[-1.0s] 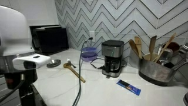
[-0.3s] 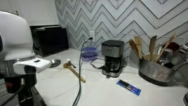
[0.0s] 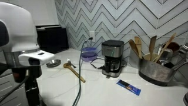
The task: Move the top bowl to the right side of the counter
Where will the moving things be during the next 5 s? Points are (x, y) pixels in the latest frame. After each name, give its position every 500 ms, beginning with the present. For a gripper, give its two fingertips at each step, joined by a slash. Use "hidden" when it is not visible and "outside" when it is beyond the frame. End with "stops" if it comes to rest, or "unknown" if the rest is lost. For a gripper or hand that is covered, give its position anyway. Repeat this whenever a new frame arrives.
gripper: outside/(35, 98) (61, 77)/(58, 67) (77, 57)/(75, 48) (84, 52)/(83, 43) (84, 52)/(84, 43) (87, 55)/(87, 47) (87, 55)/(87, 47) (89, 53)/(89, 49) (91, 53)/(91, 50) (92, 53)/(92, 50) (92, 51)/(92, 50)

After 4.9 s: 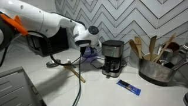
clear bowl with purple lid: (89, 52) (89, 52) (90, 53) (90, 52) (91, 51) (94, 49) (96, 45) (92, 39) (92, 33) (107, 43) (125, 55)
gripper: (92, 51)/(92, 50) (93, 51)/(93, 49) (92, 53)/(92, 52) (92, 53)/(92, 51) (94, 52)/(93, 50) (97, 48)/(97, 47) (98, 44)/(98, 43) (94, 37)/(93, 36) (92, 31)/(93, 29) (106, 32)/(107, 29) (122, 46)/(124, 43)

